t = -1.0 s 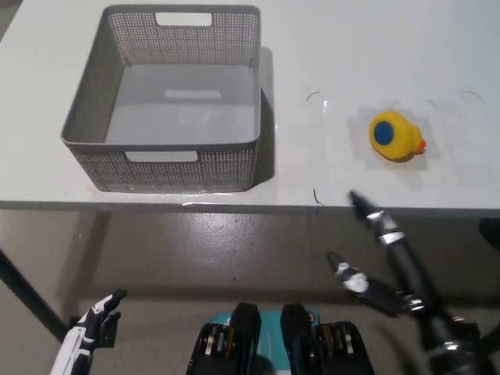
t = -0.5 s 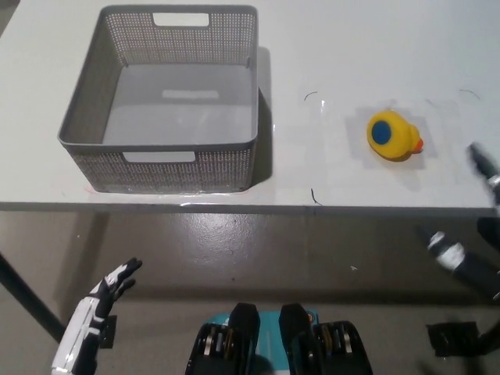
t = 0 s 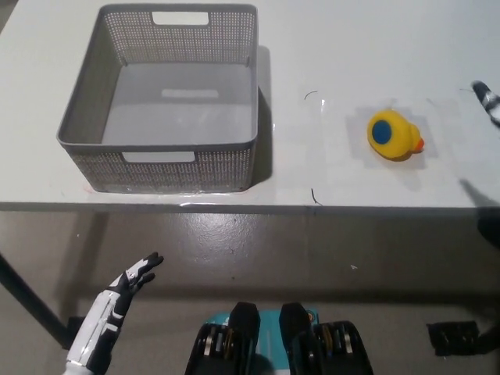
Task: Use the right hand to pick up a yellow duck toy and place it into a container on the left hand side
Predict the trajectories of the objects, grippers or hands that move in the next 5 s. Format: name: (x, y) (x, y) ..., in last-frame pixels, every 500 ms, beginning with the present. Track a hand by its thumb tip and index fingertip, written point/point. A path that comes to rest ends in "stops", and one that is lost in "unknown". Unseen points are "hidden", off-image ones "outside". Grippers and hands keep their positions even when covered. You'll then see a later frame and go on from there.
yellow duck toy: (396, 136) (396, 136) (396, 136) (396, 136) (396, 136) (397, 135) (397, 139) (396, 141) (397, 140) (396, 127) (395, 104)
left robot hand: (125, 273)/(156, 254) (123, 280)/(155, 263) (121, 284)/(152, 267) (117, 284)/(149, 266) (117, 280)/(148, 261) (114, 278)/(145, 260) (108, 277)/(140, 257) (106, 276)/(138, 255) (105, 274)/(138, 254) (105, 269)/(137, 249) (104, 266)/(137, 246)
right robot hand: (474, 84)/(498, 31) (416, 51)/(461, 0) (391, 89)/(413, 38) (373, 112)/(388, 76) (373, 125)/(384, 87) (377, 144)/(388, 104) (375, 156)/(387, 115) (372, 160)/(384, 118) (375, 155)/(381, 116) (372, 135)/(381, 98) (371, 107)/(381, 73)

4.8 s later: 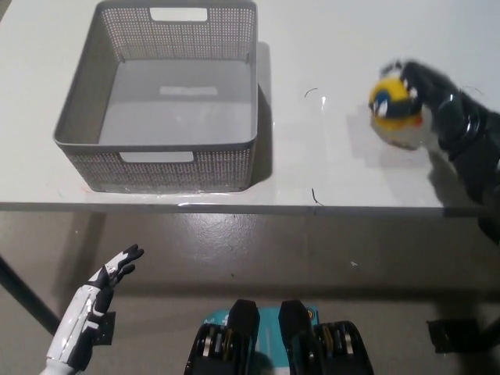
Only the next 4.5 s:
yellow duck toy: (395, 104) hidden (262, 3) (205, 78) (145, 141) (115, 145) stops
left robot hand: (104, 266)/(137, 245) (104, 266)/(137, 246) (108, 267)/(140, 248) (115, 269)/(147, 250) (121, 271)/(153, 253) (122, 273)/(153, 255) (122, 275)/(154, 258) (118, 273)/(150, 256) (111, 267)/(143, 249) (106, 262)/(139, 243)
right robot hand: (371, 107)/(381, 73) outside (240, 5)/(254, 0) (205, 42)/(222, 3) (187, 65)/(209, 4) (263, 64)/(296, 0) (347, 154)/(389, 80) (365, 265)/(408, 195) (347, 313)/(390, 249) (341, 302)/(384, 236)

